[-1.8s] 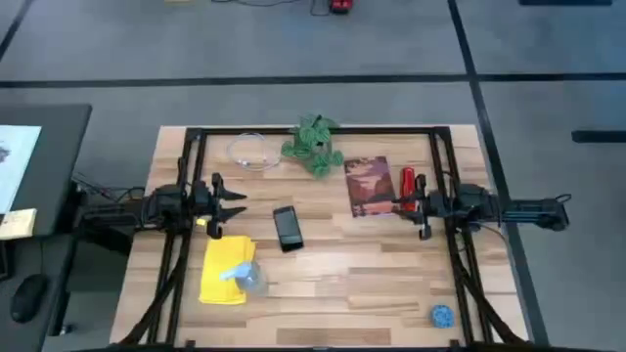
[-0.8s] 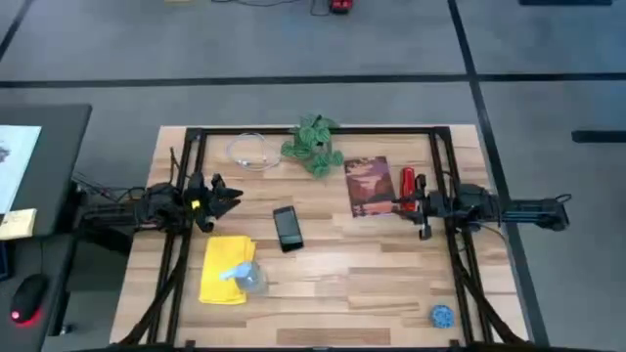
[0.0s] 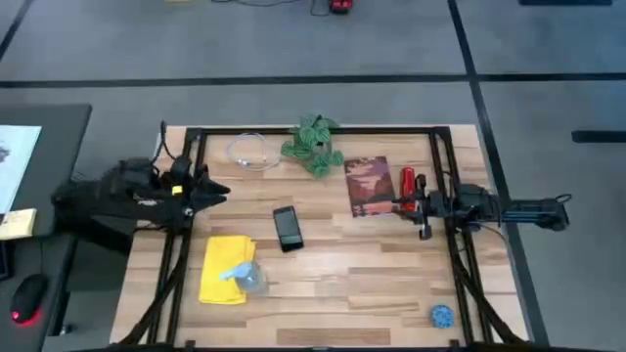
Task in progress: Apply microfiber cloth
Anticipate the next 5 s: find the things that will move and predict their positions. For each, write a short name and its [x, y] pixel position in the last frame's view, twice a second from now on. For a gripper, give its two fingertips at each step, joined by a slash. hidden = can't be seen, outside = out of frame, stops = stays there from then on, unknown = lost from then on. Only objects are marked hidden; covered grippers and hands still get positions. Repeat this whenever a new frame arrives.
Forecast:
clear spray bottle: [248, 277] [248, 277] [248, 277] [248, 277] [248, 277] [248, 277] [248, 277] [252, 279] [309, 277] [322, 263] [329, 273]
left gripper: [227, 198]/[231, 191] [231, 215]/[235, 206] [232, 257]/[238, 245] [234, 272]/[241, 256] [237, 276]/[245, 256] [239, 277]/[246, 258] [241, 275]/[245, 267] [246, 276]/[249, 268] [302, 273]/[304, 265] [315, 261]/[317, 253] [324, 271]/[327, 263]

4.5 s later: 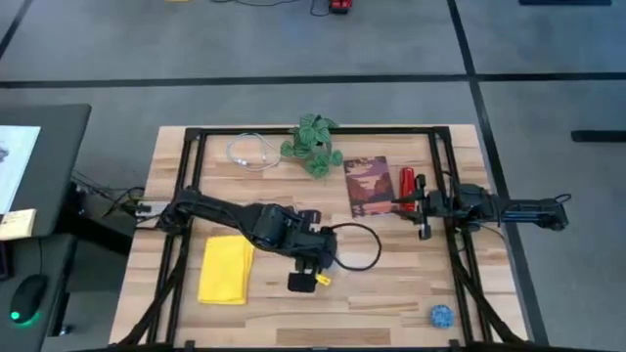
clear spray bottle: [322, 263] [329, 273] stops
yellow microfiber cloth: [226, 270] [226, 270] [226, 270] [226, 270] [226, 270] [226, 270] [226, 270] [228, 270] [240, 271] [260, 275] [281, 279]
left gripper: [315, 261]/[317, 253] [324, 271]/[327, 263] [329, 275]/[333, 256] [309, 256]/[317, 237] [268, 250]/[278, 235] [227, 258]/[235, 246] [212, 263]/[219, 253] [214, 263]/[220, 256] [229, 264]/[233, 259] [251, 265]/[255, 260] [274, 266]/[278, 262]

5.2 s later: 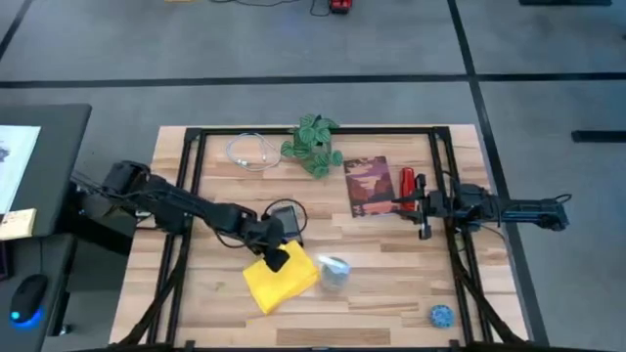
left gripper: [274, 264]/[278, 260] [269, 259]/[272, 255] [267, 256]/[272, 251] [266, 256]/[272, 250] [266, 256]/[272, 250] [262, 249]/[268, 244] [253, 235]/[257, 230] [252, 232]/[256, 227] [259, 234]/[261, 230] [267, 233]/[269, 229] [276, 231]/[277, 227]
right gripper: [391, 210]/[391, 200] [391, 209]/[391, 199] [391, 206]/[392, 196] [396, 202]/[397, 191] [406, 186]/[406, 175] [390, 167]/[389, 159] [341, 177]/[340, 172] [311, 199]/[310, 189] [297, 219]/[296, 202] [292, 222]/[287, 207] [288, 225]/[279, 211]

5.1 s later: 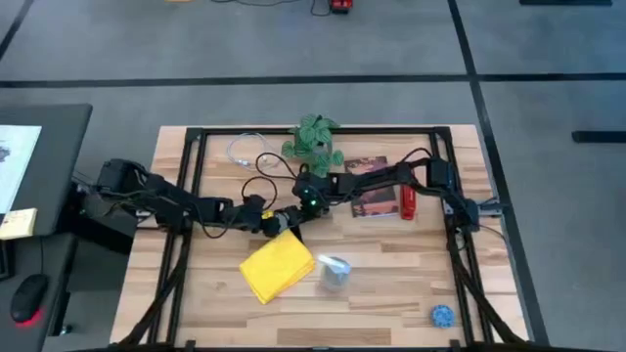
black smartphone: [288, 229] [287, 230] [287, 230] [288, 229] [288, 230] [291, 229] [291, 218] [291, 205] [291, 192] [276, 188] [273, 188]
left gripper: [278, 231]/[279, 227] [275, 231]/[276, 227] [277, 232]/[278, 228] [276, 231]/[277, 227] [274, 229]/[275, 225] [279, 228]/[280, 224] [277, 222]/[278, 218] [272, 214]/[272, 210] [267, 206]/[267, 203] [272, 203]/[271, 199] [274, 203]/[273, 199]
right gripper: [287, 226]/[277, 212] [287, 226]/[276, 213] [287, 226]/[277, 212] [288, 224]/[276, 212] [288, 224]/[275, 212] [289, 224]/[282, 217] [291, 216]/[285, 210] [292, 206]/[288, 200] [294, 196]/[290, 191] [280, 187]/[277, 182] [277, 185]/[275, 180]

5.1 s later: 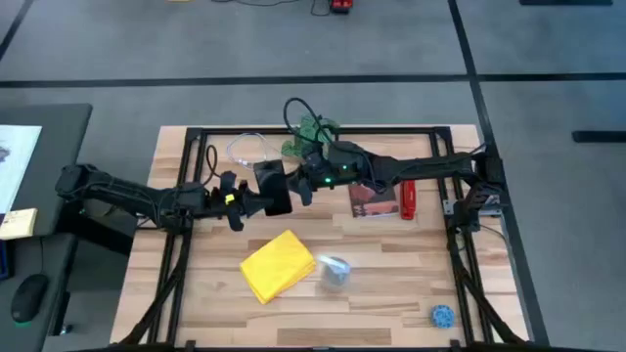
black smartphone: [273, 188] [274, 205] [283, 237] [285, 244] [286, 244] [295, 226] [305, 209] [306, 207] [303, 209] [300, 213] [271, 206]
left gripper: [274, 202]/[273, 199] [271, 217]/[269, 214] [275, 245]/[274, 242] [277, 251]/[277, 248] [279, 253]/[280, 249] [277, 228]/[281, 222] [282, 203]/[286, 196] [288, 211]/[295, 203] [289, 220]/[295, 213] [288, 223]/[290, 217] [268, 221]/[267, 216]
right gripper: [277, 185]/[275, 180] [300, 179]/[298, 162] [306, 205]/[298, 191] [304, 219]/[297, 209] [301, 229]/[295, 225] [308, 219]/[304, 215] [317, 205]/[314, 201] [317, 203]/[313, 199] [317, 203]/[309, 197] [318, 203]/[305, 195] [361, 202]/[350, 183]

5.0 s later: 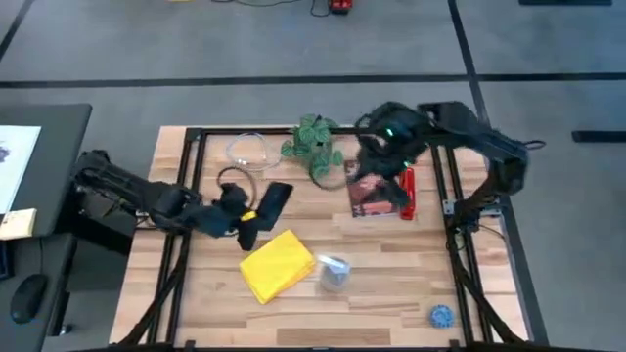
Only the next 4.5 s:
black smartphone: [271, 206] [275, 237] [280, 240] [275, 239] [273, 241] [280, 239] [283, 232] stops
left gripper: [268, 221]/[267, 216] [277, 252]/[273, 249] [282, 253]/[278, 251] [280, 255]/[276, 253] [278, 257]/[274, 255] [283, 254]/[279, 252] [283, 246]/[279, 244] stops
right gripper: [361, 202]/[350, 183] [379, 246]/[372, 229] [366, 269]/[348, 248] [347, 268]/[323, 249] [338, 277]/[317, 252] [336, 280]/[316, 254] [336, 280]/[316, 254] [334, 283]/[315, 256] stops

